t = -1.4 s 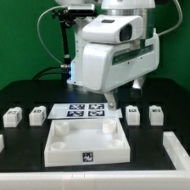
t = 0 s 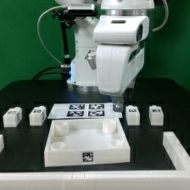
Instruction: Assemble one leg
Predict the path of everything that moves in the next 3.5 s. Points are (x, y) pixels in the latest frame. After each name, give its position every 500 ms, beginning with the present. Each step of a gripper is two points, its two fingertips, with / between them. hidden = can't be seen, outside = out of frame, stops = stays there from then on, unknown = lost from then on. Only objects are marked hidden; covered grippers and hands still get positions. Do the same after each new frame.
robot gripper: (118, 111)/(128, 97) (111, 116)/(111, 101) (97, 122)/(99, 107) (93, 127)/(94, 112) (88, 132)/(90, 117) (83, 138)/(85, 122) (83, 135)/(84, 125) (82, 131)/(83, 128)

